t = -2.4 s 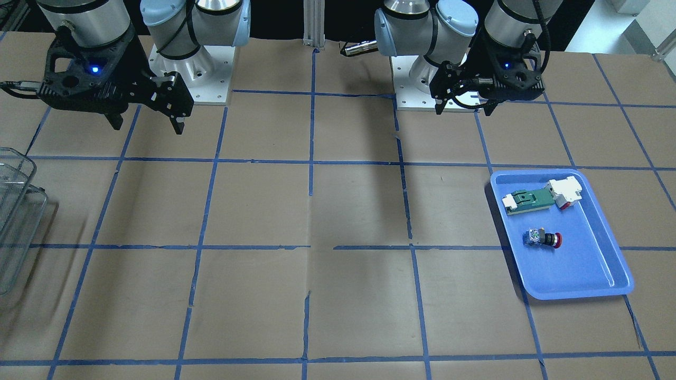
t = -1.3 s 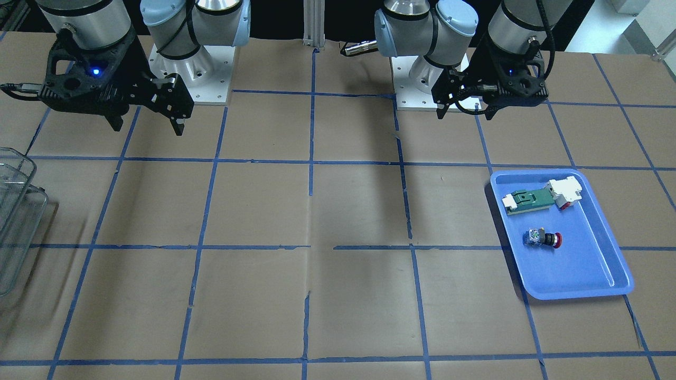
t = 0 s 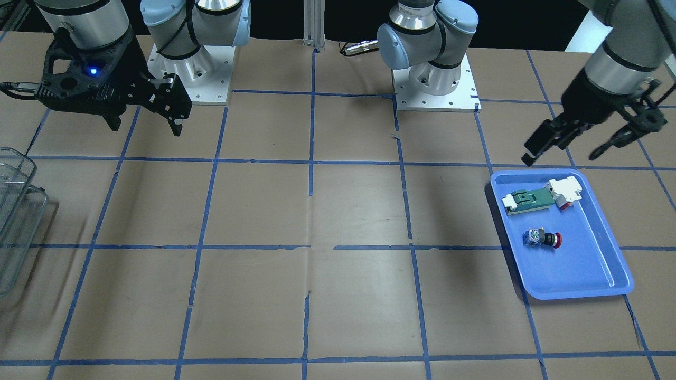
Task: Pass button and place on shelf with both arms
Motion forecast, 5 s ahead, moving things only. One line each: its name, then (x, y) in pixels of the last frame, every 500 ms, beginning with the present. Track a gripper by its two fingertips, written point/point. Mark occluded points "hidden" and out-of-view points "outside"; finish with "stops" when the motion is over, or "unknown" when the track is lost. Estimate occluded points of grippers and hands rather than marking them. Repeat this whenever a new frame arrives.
red-capped push button: (543, 239) (543, 239) (543, 239) (543, 239) (543, 239) (543, 239) (543, 239) (544, 237) (546, 234) (516, 226) (465, 214)
robot's left gripper: (554, 147)/(524, 162) (606, 164)/(597, 192) (602, 189)/(607, 222) (577, 211)/(587, 244) (563, 223)/(578, 255) (551, 226)/(566, 258) (547, 227)/(561, 259) (545, 232)/(555, 257) (546, 234)/(552, 248) (547, 227)/(553, 242) (507, 225)/(514, 242)
robot's right gripper: (176, 134)/(121, 129) (176, 134)/(120, 130) (175, 134)/(119, 129) (175, 133)/(119, 128) (176, 133)/(120, 128) (177, 134)/(122, 130) (177, 134)/(122, 130) (178, 135)/(123, 130) (178, 135)/(124, 130) (181, 135)/(126, 133) (190, 122)/(134, 139)

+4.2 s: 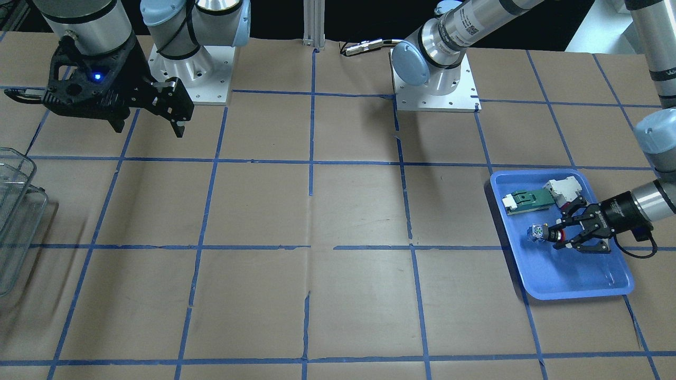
red-capped push button: (547, 233) (496, 221) (446, 209) (385, 188) (322, 165) (281, 155) (268, 148) (254, 141) (245, 135) (243, 131) (241, 127)
robot's left gripper: (547, 232)/(553, 246) (541, 227)/(547, 242) (473, 218)/(479, 236) (389, 184)/(393, 203) (325, 164)/(328, 184) (287, 151)/(288, 171) (269, 140)/(269, 159) (260, 140)/(261, 159) (257, 137)/(258, 156) (255, 132)/(256, 151) (255, 129)/(255, 148)
robot's right gripper: (179, 135)/(124, 131) (188, 132)/(132, 135) (187, 116)/(135, 141) (163, 124)/(128, 163) (160, 140)/(137, 181) (176, 135)/(162, 177) (200, 101)/(191, 144) (219, 98)/(208, 141) (226, 102)/(213, 145) (231, 105)/(216, 148) (240, 109)/(227, 152)

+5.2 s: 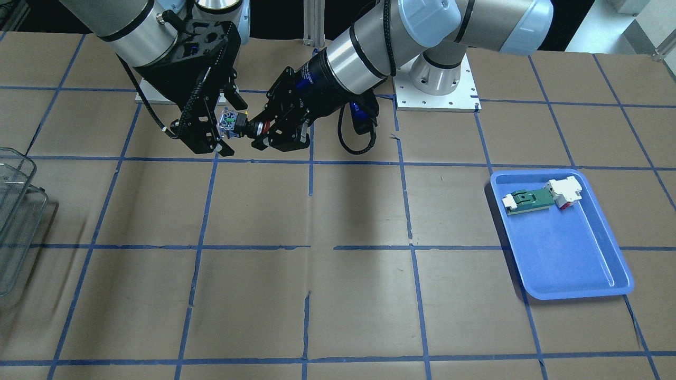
red-capped push button: (241, 126) (242, 125) (243, 125) (244, 125) (225, 140) (169, 176) (109, 208) (25, 219) hidden hidden hidden
robot's left gripper: (255, 128)/(255, 147) (255, 127)/(255, 146) (254, 126)/(255, 145) (253, 121)/(255, 144) (248, 96)/(250, 142) (280, 128)/(286, 167) (374, 175)/(385, 215) (463, 168)/(449, 199) (495, 134)/(460, 151) (512, 114)/(468, 125) (506, 114)/(459, 116)
robot's right gripper: (243, 111)/(230, 153) (244, 121)/(236, 146) (243, 124)/(238, 143) (244, 124)/(239, 143) (243, 129)/(237, 148) (208, 164)/(200, 183) (105, 206)/(94, 226) (12, 214)/outside outside outside outside

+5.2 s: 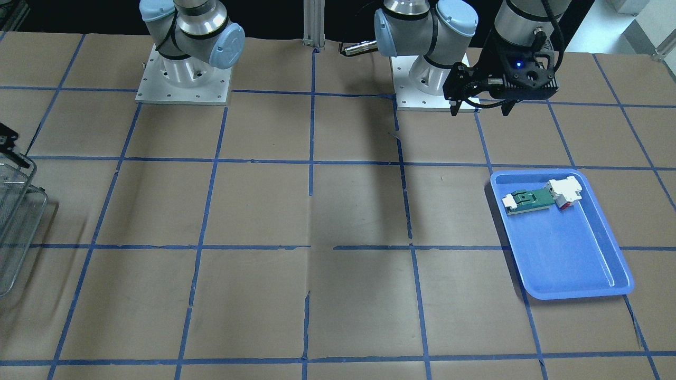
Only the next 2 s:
robot's right gripper: (25, 170)/outside (170, 163)/(131, 203) (199, 131)/(144, 155) (177, 133)/(119, 143) (182, 148)/(125, 152)

